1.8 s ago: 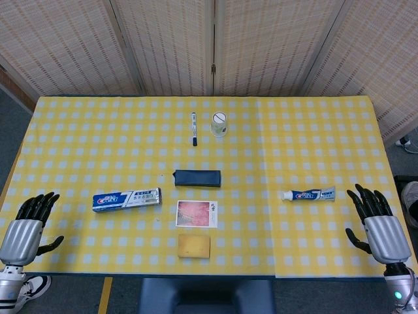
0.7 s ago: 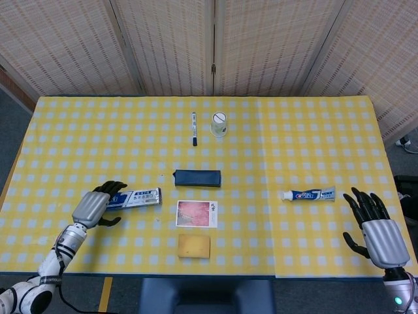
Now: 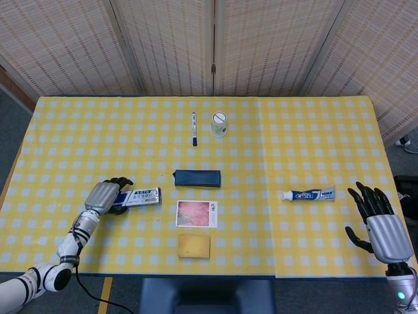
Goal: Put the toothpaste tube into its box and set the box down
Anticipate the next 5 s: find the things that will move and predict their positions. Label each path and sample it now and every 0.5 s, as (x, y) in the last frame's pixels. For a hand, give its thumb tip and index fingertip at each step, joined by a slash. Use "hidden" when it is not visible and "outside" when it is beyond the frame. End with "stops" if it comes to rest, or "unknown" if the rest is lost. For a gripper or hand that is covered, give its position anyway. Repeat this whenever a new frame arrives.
blue and silver toothpaste box: (127, 199) (124, 194) (124, 193) (124, 201) (119, 203) (112, 201) (108, 200) (106, 200) (121, 205) (145, 208) (168, 210)
toothpaste tube with white cap: (309, 195) (309, 195) (309, 195) (309, 195) (309, 195) (309, 195) (309, 194) (303, 191) (285, 184) (268, 176) (251, 169)
left robot hand: (126, 208)/(133, 184) (125, 205)/(127, 184) (124, 204)/(125, 183) (123, 213)/(124, 191) (118, 215)/(118, 192) (113, 212)/(112, 190) (110, 212)/(108, 189) (108, 211)/(106, 189) (121, 218)/(120, 194) (145, 221)/(143, 196) (167, 224)/(164, 197)
right robot hand: (346, 227)/(348, 188) (346, 224)/(349, 186) (344, 224)/(345, 186) (336, 211)/(331, 181) (319, 203)/(312, 181) (304, 203)/(298, 184) (300, 201)/(294, 183) (295, 195)/(293, 179) (283, 186)/(288, 171) (273, 177)/(275, 162) (261, 168)/(261, 153)

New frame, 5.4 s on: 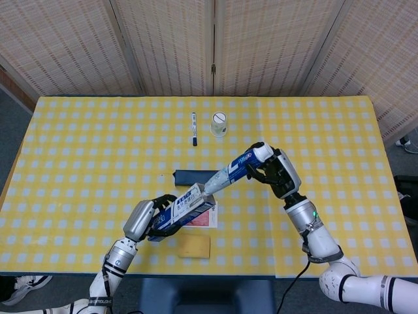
blue and silver toothpaste box: (180, 213) (186, 212) (187, 217) (186, 220) (188, 223) (186, 223) (186, 224) (188, 226) (189, 226) (192, 226) (191, 222)
toothpaste tube with white cap: (238, 169) (234, 170) (227, 173) (228, 178) (233, 174) (233, 177) (233, 180) (234, 181) (235, 181) (227, 185) (222, 188)
left robot hand: (177, 228)/(176, 199) (181, 230)/(182, 197) (178, 235)/(184, 201) (176, 239)/(185, 205) (177, 241)/(187, 207) (177, 240)/(185, 207) (178, 240)/(186, 208) (180, 242)/(188, 210) (181, 243)/(190, 211) (184, 241)/(193, 211) (184, 238)/(191, 208)
right robot hand: (248, 166)/(249, 150) (244, 165)/(246, 147) (238, 168)/(240, 150) (236, 172)/(239, 153) (241, 169)/(244, 149) (241, 171)/(244, 150) (240, 176)/(243, 154) (240, 176)/(243, 155) (241, 176)/(244, 154) (232, 181)/(235, 158) (228, 185)/(231, 162)

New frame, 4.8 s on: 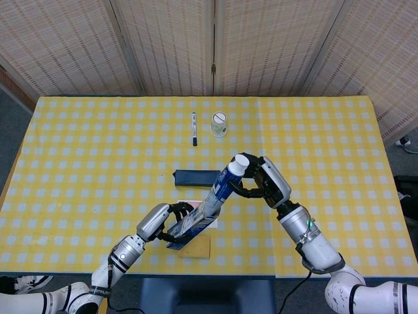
blue and silver toothpaste box: (192, 224) (189, 218) (184, 213) (176, 208) (165, 200) (150, 192) (133, 183) (130, 189) (124, 200) (126, 208) (143, 219)
toothpaste tube with white cap: (225, 186) (219, 191) (207, 194) (194, 190) (175, 184) (158, 180) (135, 174) hidden (124, 200) (123, 205) hidden
left robot hand: (185, 239)/(193, 209) (182, 235)/(189, 205) (175, 231)/(183, 200) (167, 227)/(174, 194) (157, 221)/(161, 187) (146, 211)/(145, 180) (133, 199)/(127, 169) (135, 201)/(129, 175) (127, 210)/(123, 189) (123, 219)/(128, 197) (136, 227)/(144, 204)
right robot hand: (230, 183)/(233, 160) (225, 187)/(228, 165) (216, 194)/(213, 169) (216, 196)/(207, 165) (232, 190)/(226, 158) (259, 200)/(256, 162) (290, 218)/(288, 176) (298, 222)/(296, 180) (303, 228)/(300, 188) (305, 231)/(301, 190) (313, 228)/(312, 188)

